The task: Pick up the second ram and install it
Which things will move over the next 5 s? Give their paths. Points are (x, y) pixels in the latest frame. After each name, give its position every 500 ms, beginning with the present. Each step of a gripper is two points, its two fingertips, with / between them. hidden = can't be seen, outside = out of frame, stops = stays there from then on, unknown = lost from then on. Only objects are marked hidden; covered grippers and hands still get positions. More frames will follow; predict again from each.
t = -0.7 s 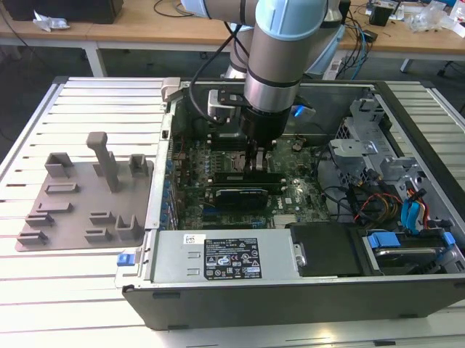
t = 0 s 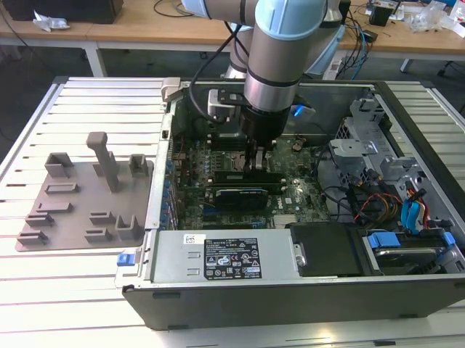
robot gripper: (251, 176)/(256, 172) (251, 178)/(256, 173) (251, 177)/(256, 172) (251, 173)/(257, 167) (251, 169)/(259, 162) (251, 165)/(260, 157) (257, 165)/(268, 157) (267, 168)/(278, 161) (278, 173)/(289, 167) (277, 173)/(289, 167) (268, 173)/(279, 167)

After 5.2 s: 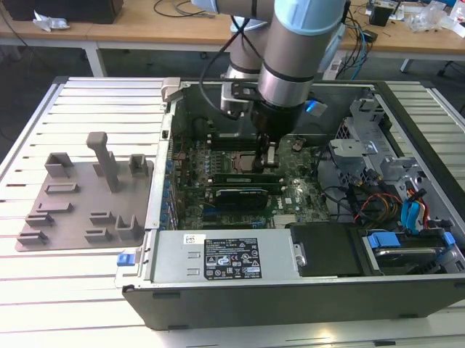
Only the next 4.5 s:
robot gripper: (259, 173)/(269, 167) (236, 173)/(242, 168) (225, 174)/(230, 169) (222, 175)/(227, 170) (223, 176)/(229, 170) (224, 176)/(230, 171) (225, 177)/(231, 172) (233, 178)/(240, 173) (250, 174)/(259, 170) (251, 165)/(262, 159)

